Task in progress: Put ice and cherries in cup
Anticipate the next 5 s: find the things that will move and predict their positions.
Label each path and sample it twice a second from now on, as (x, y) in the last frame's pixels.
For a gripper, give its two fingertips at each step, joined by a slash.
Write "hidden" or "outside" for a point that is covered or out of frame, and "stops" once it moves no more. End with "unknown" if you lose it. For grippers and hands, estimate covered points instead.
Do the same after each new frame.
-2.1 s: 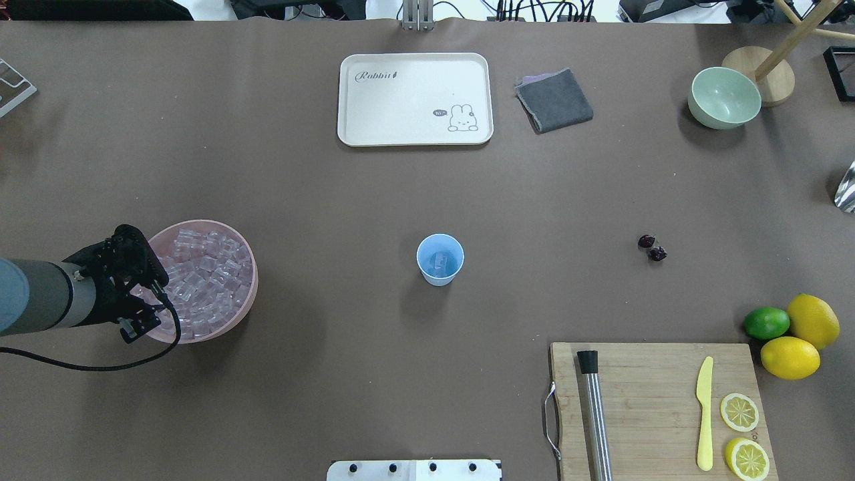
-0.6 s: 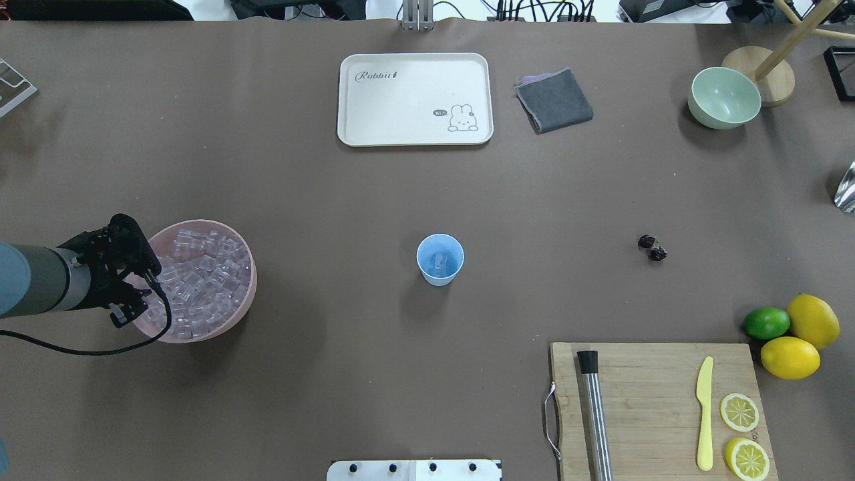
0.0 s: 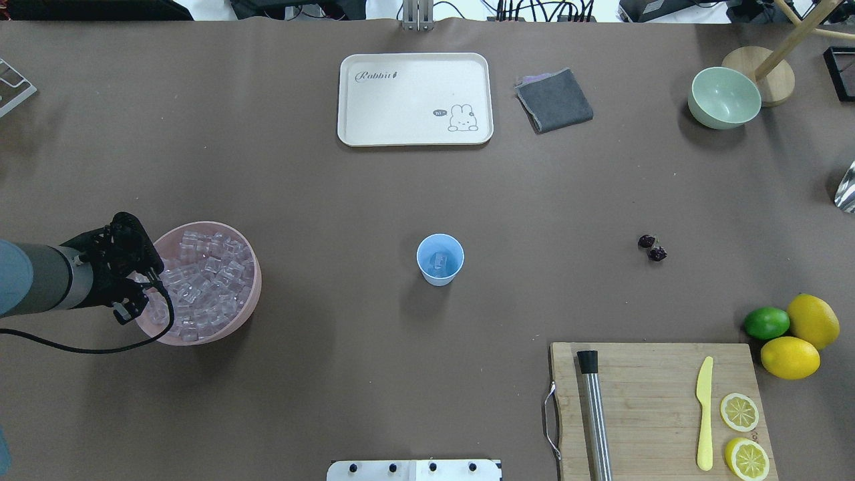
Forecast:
clear ice cube: (154, 302) (154, 300) (153, 287) (227, 252) (329, 229) (416, 233) (442, 234) (446, 245) (437, 266) stops
robot's left gripper: (136, 268)/(147, 287) (140, 271)/(147, 283) (143, 259)/(150, 271) (216, 238)/(225, 246) (326, 238)/(338, 242) (398, 241)/(411, 242) (428, 242)/(442, 243) (437, 245)/(452, 246) (404, 250)/(447, 258) (347, 251)/(396, 261) (196, 211)/(257, 227)
robot's right gripper: outside outside outside outside outside outside outside outside outside outside (827, 142)/outside

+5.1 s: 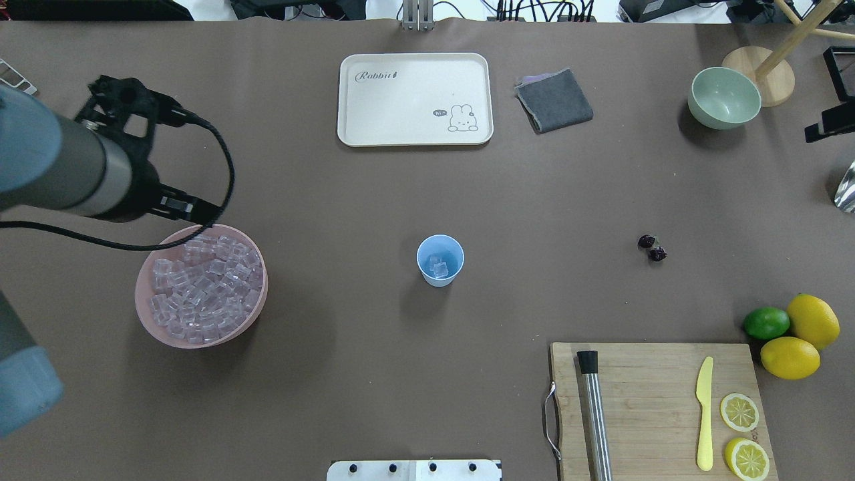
pair of dark cherries: (652, 247) (652, 247) (652, 247) (652, 247) (652, 247) (652, 247) (653, 247) (647, 245) (593, 224) (503, 212) (434, 235)
robot's left gripper: (142, 195)/(206, 216) outside outside outside outside outside outside stops
robot's right gripper: (802, 140)/(854, 140) (706, 150)/(759, 151) (637, 183)/(693, 182) (619, 227)/(671, 222) (625, 250)/(672, 238) (637, 243)/(671, 232) (640, 239)/(670, 230) (653, 236)/(654, 235) (610, 213)/(610, 213) (510, 189)/(510, 189) (437, 223)/(437, 223)

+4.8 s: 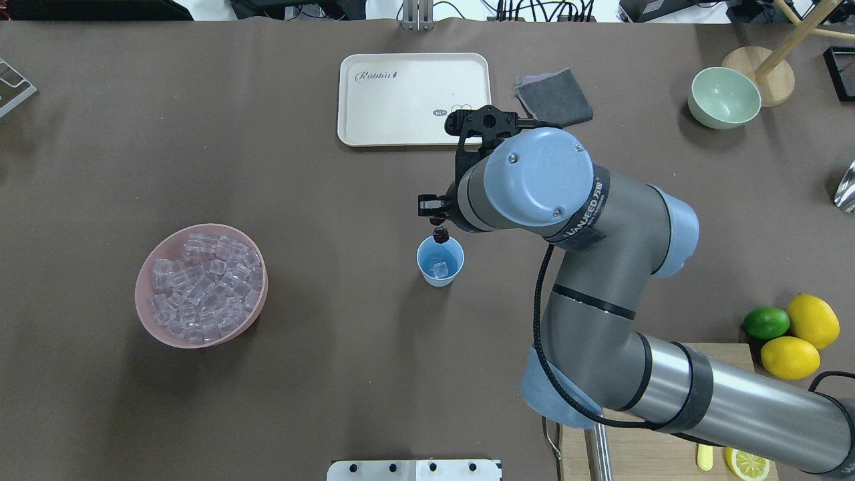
pair of dark cherries: (440, 228) (427, 248) (445, 259) stops
robot's right gripper: (450, 213)/(450, 213) (433, 231)/(433, 231) (445, 235)/(459, 235) (435, 259)/(487, 256) (492, 220)/(546, 216) (650, 173)/(703, 155) (854, 192)/outside outside outside outside outside

